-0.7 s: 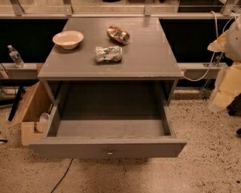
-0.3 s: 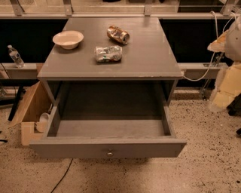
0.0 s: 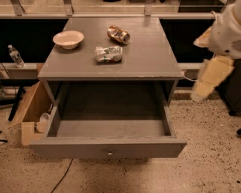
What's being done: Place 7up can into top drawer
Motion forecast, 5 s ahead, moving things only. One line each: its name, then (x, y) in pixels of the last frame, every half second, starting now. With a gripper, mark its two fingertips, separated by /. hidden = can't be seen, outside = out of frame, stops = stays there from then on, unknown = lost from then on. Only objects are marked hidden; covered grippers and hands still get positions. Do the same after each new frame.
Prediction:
robot gripper with yellow fingers: (196, 99)/(195, 43) (178, 87)/(180, 38) (165, 78)/(169, 34) (151, 68)/(157, 28) (131, 61)/(139, 27) (116, 60)/(123, 29) (113, 62)/(119, 33) (106, 66)/(111, 40) (105, 66)/(109, 44) (107, 65)/(111, 47) (111, 67)/(115, 48)

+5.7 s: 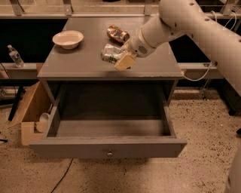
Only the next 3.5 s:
silver and green 7up can: (116, 56) (118, 68) (117, 85) (117, 102) (120, 110) (119, 112) (121, 117) (123, 121)
robot gripper with yellow fingers: (117, 69)/(122, 49) (119, 80)/(123, 60) (117, 98)/(122, 77) (116, 113)/(120, 95) (116, 121)/(122, 105) (116, 122)/(121, 107) (113, 125)/(122, 108) (110, 128)/(122, 107)

